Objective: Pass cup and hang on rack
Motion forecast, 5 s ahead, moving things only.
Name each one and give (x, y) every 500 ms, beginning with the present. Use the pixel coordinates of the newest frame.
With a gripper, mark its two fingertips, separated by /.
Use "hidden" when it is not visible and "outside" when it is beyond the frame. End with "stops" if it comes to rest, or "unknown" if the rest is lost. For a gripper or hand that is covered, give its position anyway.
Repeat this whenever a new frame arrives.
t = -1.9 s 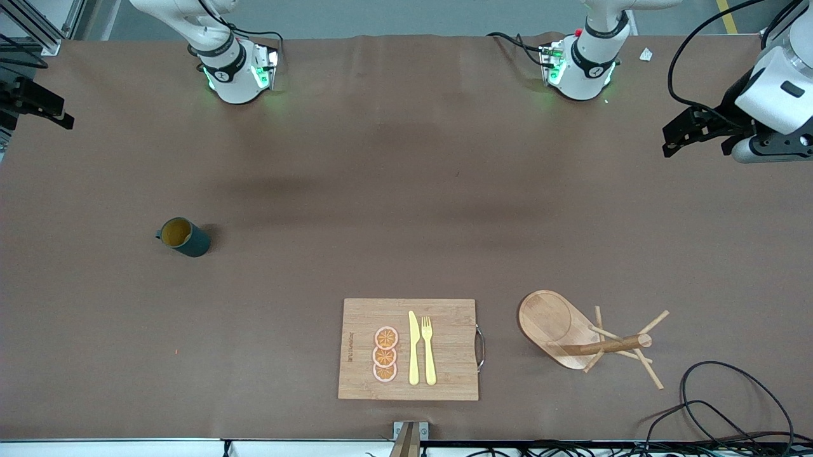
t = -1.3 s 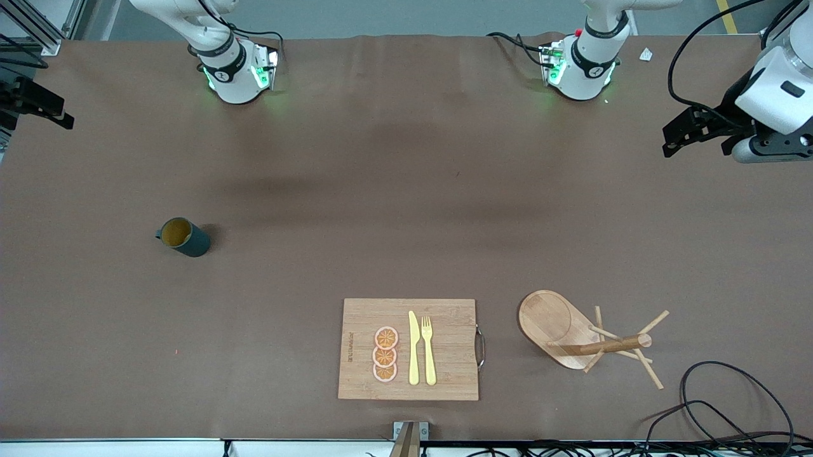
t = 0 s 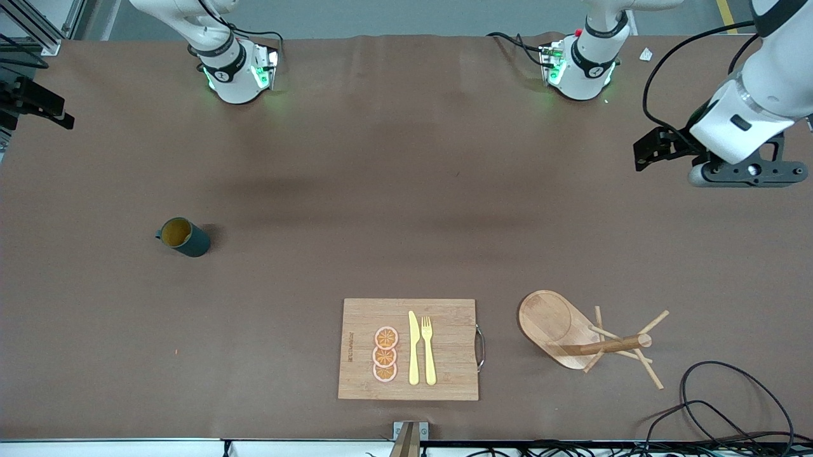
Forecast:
dark teal cup: (184, 237) (184, 237) (184, 237) (184, 237) (184, 237) (184, 237) (184, 237) (186, 237) (198, 235) (257, 225) (356, 206)
robot's left gripper: (639, 167)/(691, 167) (628, 172)/(680, 173) (622, 182)/(674, 184) (606, 203)/(655, 201) (592, 216)/(639, 215) (575, 217)/(622, 217) (549, 218)/(594, 216) (531, 215)/(576, 215) (512, 214)/(557, 212) (503, 213)/(548, 209) (504, 215)/(548, 210)
robot's right gripper: (17, 125)/(71, 124) (18, 124)/(72, 124) (19, 124)/(72, 124) (44, 164)/(93, 165) (101, 227)/(141, 218) (119, 250)/(155, 233) (146, 248)/(175, 229) (161, 248)/(173, 240) (176, 243)/(177, 242) (239, 229)/(241, 229) (343, 205)/(345, 205)

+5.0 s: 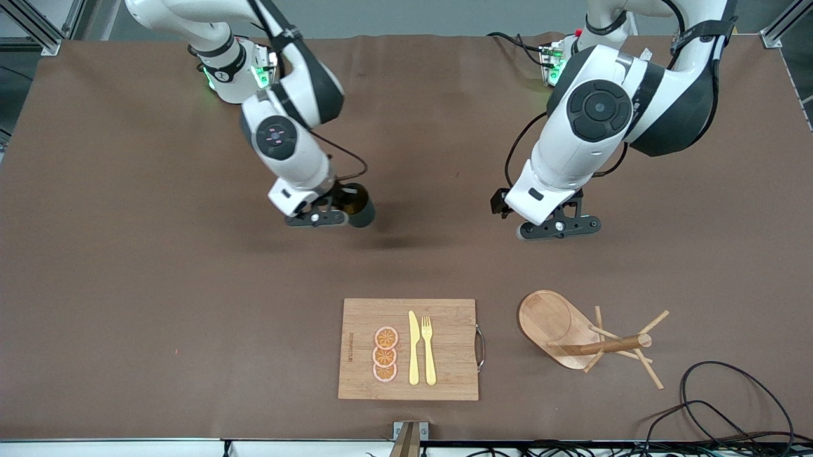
dark teal cup: (354, 206) (380, 211) (405, 217) (431, 223) stops
robot's left gripper: (504, 214)/(548, 210) (501, 219)/(544, 213) (490, 219)/(531, 210) (486, 219)/(526, 207) (473, 218)/(511, 203) (450, 222)/(484, 202) (425, 214)/(457, 194) (414, 209)/(445, 189) (406, 198)/(435, 176) (400, 193)/(426, 171) (406, 205)/(430, 185)
robot's right gripper: (338, 205)/(340, 205) (410, 214)/(411, 214) (420, 216)/(421, 216) (412, 214)/(427, 220) (383, 218)/(417, 227) (295, 234)/(335, 237) (215, 231)/(257, 229) (153, 213)/(196, 209) (96, 200)/(141, 197) (49, 195)/(98, 195) (54, 198)/(103, 196)

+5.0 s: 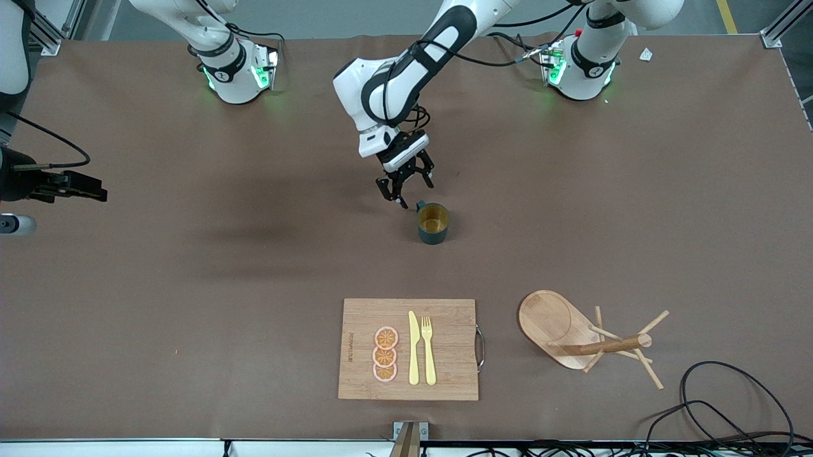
dark teal cup: (432, 223) (432, 223) (432, 223) (432, 223) (428, 226) (427, 235) (435, 242) (463, 257) (494, 268) (525, 279) (555, 298)
robot's left gripper: (406, 206)/(430, 187) (407, 214)/(428, 198) (408, 218)/(428, 205) (414, 218)/(425, 211) (414, 219)/(420, 215) (403, 226)/(409, 221) (413, 231)/(419, 225) (447, 246)/(452, 238) (481, 262)/(484, 253) (525, 271)/(528, 262) (567, 296)/(567, 286)
robot's right gripper: (55, 198)/(103, 196) (47, 194)/(98, 192) (35, 174)/(87, 173) (27, 156)/(80, 155) (26, 142)/(78, 141) (24, 143)/(77, 142) (33, 144)/(87, 140) (30, 137)/(83, 134) (21, 134)/(76, 132) stops

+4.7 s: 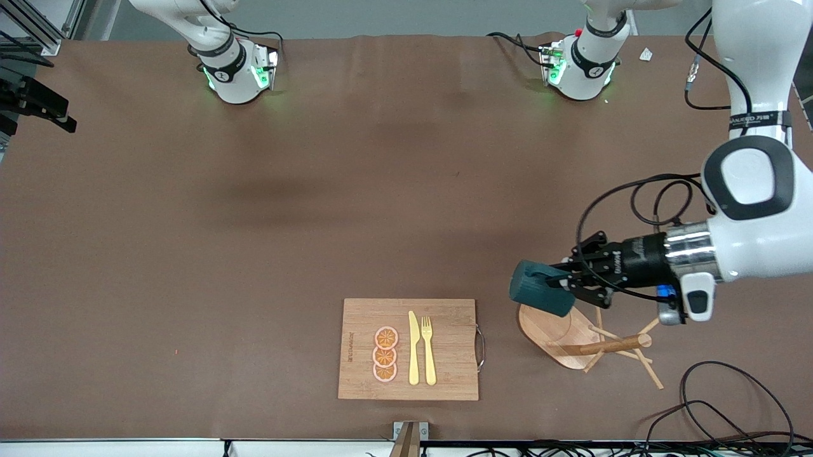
dark teal cup: (542, 288) (561, 305) (572, 318) (574, 322) (584, 327) (587, 331) stops
robot's left gripper: (545, 281)/(546, 272) (571, 301)/(569, 292) (584, 314)/(582, 304) (586, 318)/(584, 309) (597, 324)/(594, 314) (600, 330)/(597, 320) (609, 332)/(605, 322) (618, 345)/(606, 309) (629, 335)/(618, 291) (628, 273)/(644, 239) (661, 230)/(698, 206)

